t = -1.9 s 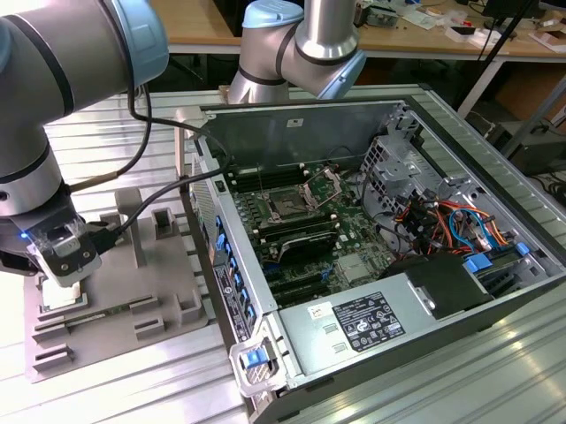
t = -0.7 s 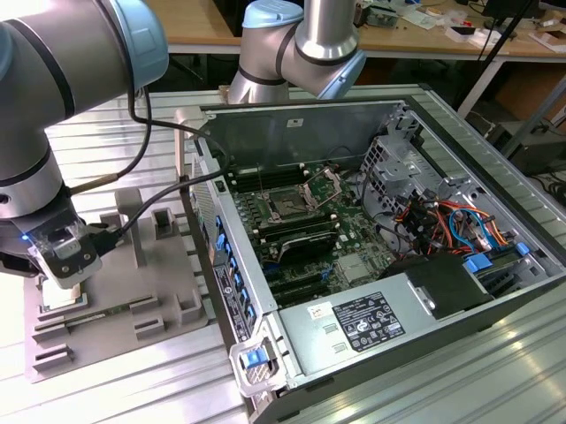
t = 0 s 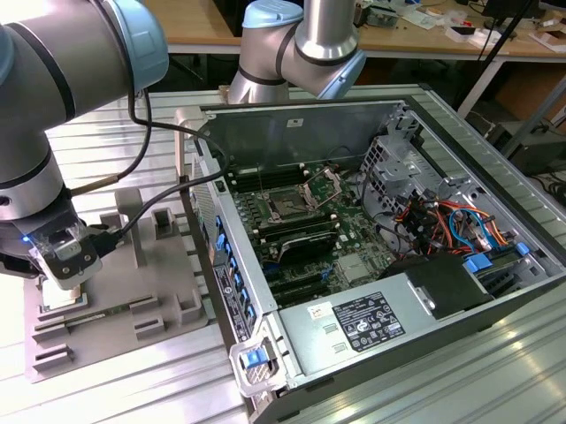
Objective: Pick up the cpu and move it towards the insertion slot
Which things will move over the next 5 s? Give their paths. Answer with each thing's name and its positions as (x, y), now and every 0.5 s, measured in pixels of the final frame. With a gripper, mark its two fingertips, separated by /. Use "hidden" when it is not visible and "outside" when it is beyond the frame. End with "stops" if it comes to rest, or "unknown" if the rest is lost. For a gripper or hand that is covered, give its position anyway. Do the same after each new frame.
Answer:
gripper: (69, 280)/(68, 280) (69, 280)/(69, 280) (70, 281)/(69, 281) (70, 282)/(69, 282) (67, 283)/(66, 283) (67, 284)/(66, 284) (66, 285)/(66, 285) (67, 285)/(66, 285) (70, 285)/(63, 286) (84, 281)/(47, 289) (95, 276)/(33, 290)

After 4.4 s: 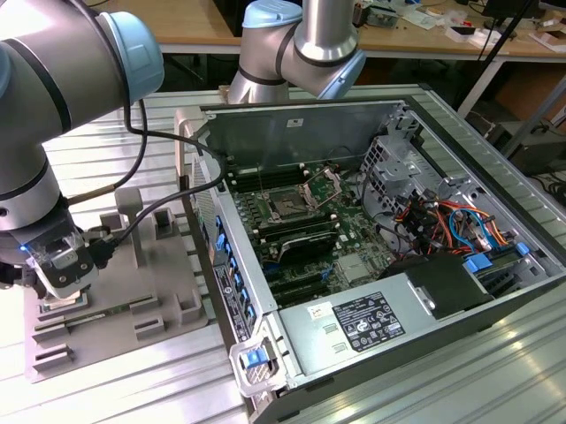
gripper: (84, 281)/(47, 289) (92, 278)/(37, 290) (95, 276)/(33, 290) (94, 277)/(32, 291) (94, 277)/(32, 292) (94, 278)/(33, 293) (95, 279)/(33, 294) stops

